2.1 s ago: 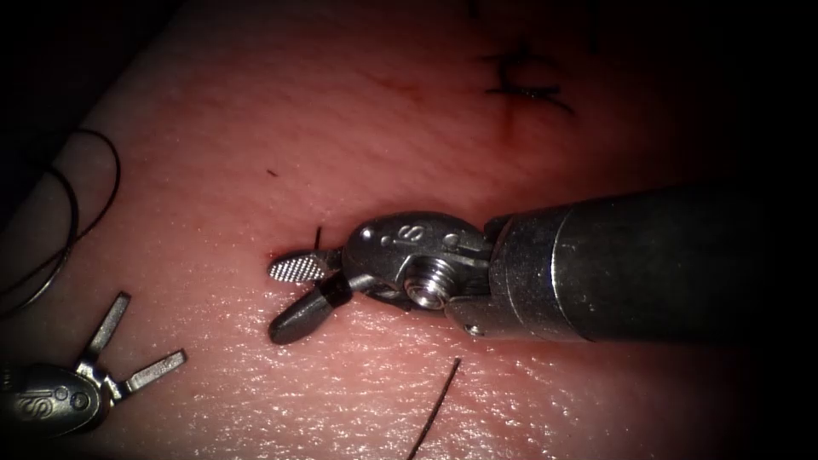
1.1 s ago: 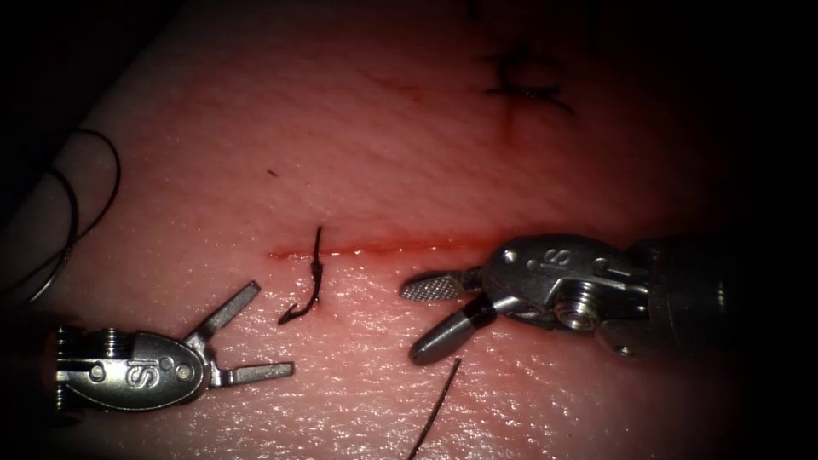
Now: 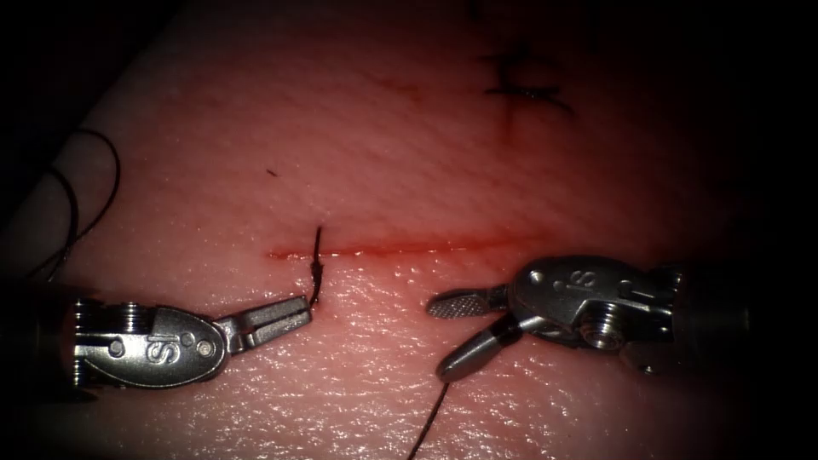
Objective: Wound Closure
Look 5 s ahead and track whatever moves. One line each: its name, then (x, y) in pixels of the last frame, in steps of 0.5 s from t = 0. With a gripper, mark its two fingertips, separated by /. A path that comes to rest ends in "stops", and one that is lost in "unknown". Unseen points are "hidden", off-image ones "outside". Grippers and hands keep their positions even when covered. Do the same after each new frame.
short black suture snippet: (300, 309) (306, 296) (311, 282) (316, 271) hidden hidden hidden hidden hidden hidden (208, 187)
left gripper: (305, 300)/(311, 317) (311, 281)/(316, 297) (316, 261)/(322, 277) (321, 245)/(326, 260) (321, 241)/(326, 258) (323, 240)/(327, 257) (321, 243)/(326, 259) (301, 240)/(304, 257) (258, 219)/(262, 235) (260, 170)/(268, 196) (229, 176)/(260, 257)
right gripper: (427, 307)/(440, 376) (388, 279)/(396, 353) (349, 252)/(352, 330) (309, 230)/(308, 312) (265, 230)/(263, 310) (230, 227)/(226, 308) (211, 247)/(213, 281) (238, 219)/(229, 299) (338, 187)/(319, 270) (467, 158)/(452, 245) (479, 182)/(464, 268)

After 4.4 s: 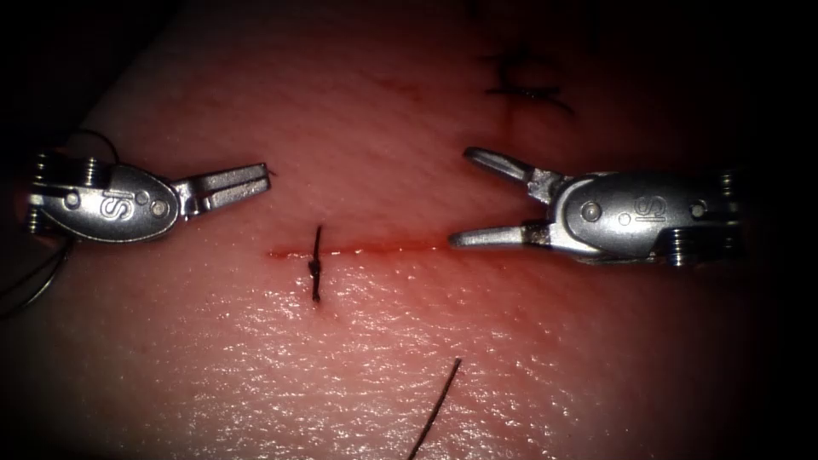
short black suture snippet: hidden hidden (203, 190) (195, 187) (197, 174) (197, 171) stops
curved suture needle: (38, 279) (37, 282) (36, 284) (37, 283) (38, 280) (38, 279) (38, 279) (38, 279) (38, 278) (43, 274) (74, 260)
long black suture thread: (74, 198) (73, 202) (73, 204) (75, 204) (75, 202) (74, 201) (74, 201) (74, 201) (74, 201) (75, 204) (79, 221)
left gripper: (266, 169)/(270, 184) (235, 175)/(262, 245) (196, 192)/(237, 293) (168, 227)/(208, 325) (175, 246)/(201, 360) (157, 238)/(175, 375) (114, 228)/(139, 363) (72, 219)/(104, 351) (52, 225)/(87, 339) (49, 241)/(83, 325) (58, 249)/(78, 303)
right gripper: (465, 153)/(450, 240) (476, 177)/(462, 263) (481, 195)/(466, 280) (474, 206)/(460, 291) (472, 209)/(461, 298) (473, 204)/(467, 298) (465, 210)/(459, 304) (456, 215)/(451, 311) (448, 219)/(442, 315) (440, 222)/(435, 318) (437, 223)/(432, 319)

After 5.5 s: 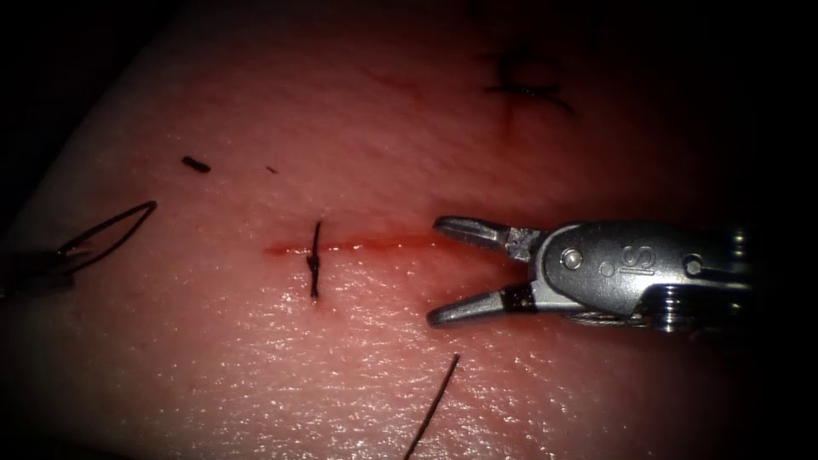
curved suture needle: (105, 245) (150, 235) (279, 225) (392, 137) (368, 140) (346, 150) (331, 184) (324, 214) (334, 220) (340, 223) (348, 217)
long black suture thread: (83, 238) (144, 221) (233, 240) (332, 179) (315, 179) (297, 185) (277, 217) (265, 246) (273, 252) (280, 255) (288, 253)
left gripper: (67, 258)/(73, 281) (135, 238)/(144, 262) (270, 236)/(280, 262) (376, 156)/(391, 181) (363, 150)/(379, 174) (350, 152)/(367, 175) (335, 188)/(353, 210) (327, 219)/(346, 241) (334, 224)/(354, 245) (338, 226)/(359, 248) (344, 224)/(364, 247)
right gripper: (435, 224)/(428, 319) (468, 236)/(457, 332) (524, 234)/(500, 319) (544, 257)/(515, 336) (555, 254)/(525, 326) (548, 248)/(515, 314) (472, 228)/(426, 292) (405, 206)/(347, 268) (388, 183)/(330, 243) (371, 168)/(318, 218) (336, 170)/(311, 189)

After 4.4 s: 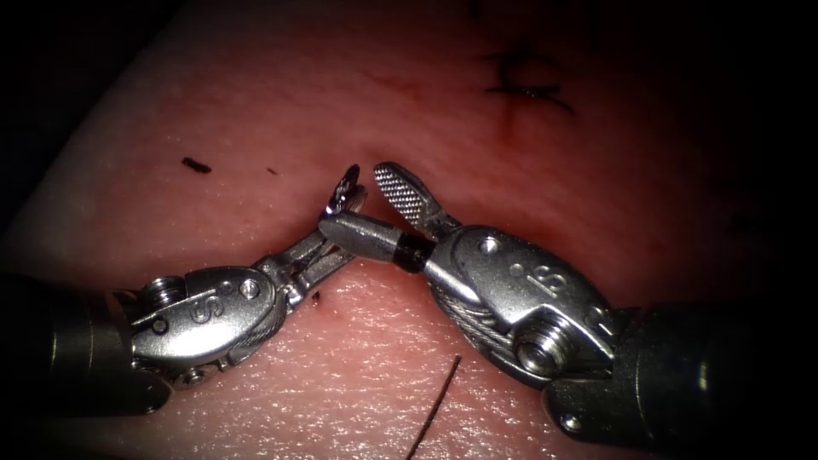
curved suture needle: (339, 224) (346, 218) (383, 222) (427, 229) (458, 235) (465, 244) (465, 260) (471, 271) (497, 261) (524, 251) (537, 255)
long black suture thread: (279, 256) (286, 253) (290, 249) (292, 243) (298, 243) (304, 231) (290, 142) (281, 77) (296, 112) (310, 146) (325, 151)
left gripper: (337, 226)/(358, 248) (343, 224)/(363, 247) (294, 215)/(338, 279) (233, 203)/(305, 320) (235, 207)/(300, 324) (310, 204)/(326, 254) (297, 93)/(309, 121) (277, 18)/(290, 44) (233, 89)/(265, 192) (189, 160)/(239, 340) (243, 183)/(274, 352)
right gripper: (378, 167)/(320, 224) (343, 170)/(312, 195) (377, 163)/(354, 182) (429, 155)/(409, 174) (462, 152)/(444, 172) (465, 161)/(447, 182) (457, 180)/(442, 203) (455, 194)/(442, 219) (476, 189)/(466, 212) (497, 184)/(490, 206) (506, 186)/(500, 209)

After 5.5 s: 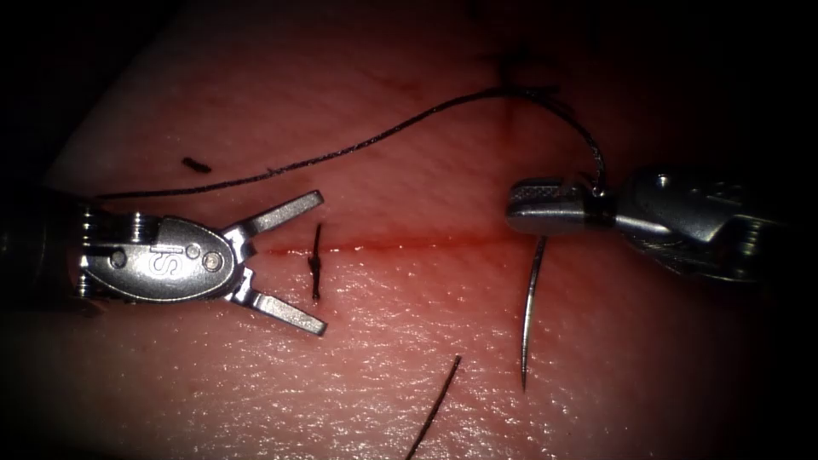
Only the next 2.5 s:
curved suture needle: (547, 262) (535, 228) (507, 194) (459, 167) (422, 159) (404, 164)
long black suture thread: (339, 148) (335, 127) (317, 109) (283, 103) (257, 115) (243, 125)
left gripper: (321, 195)/(325, 330) (346, 221)/(349, 281) (367, 250)/(370, 264) (376, 279)/(379, 293) (374, 295)/(377, 309) (374, 296)/(377, 310)
right gripper: (511, 189)/(507, 215) (499, 152)/(495, 177) (471, 117)/(467, 142) (425, 88)/(419, 116) (392, 82)/(384, 112) (376, 91)/(368, 120)

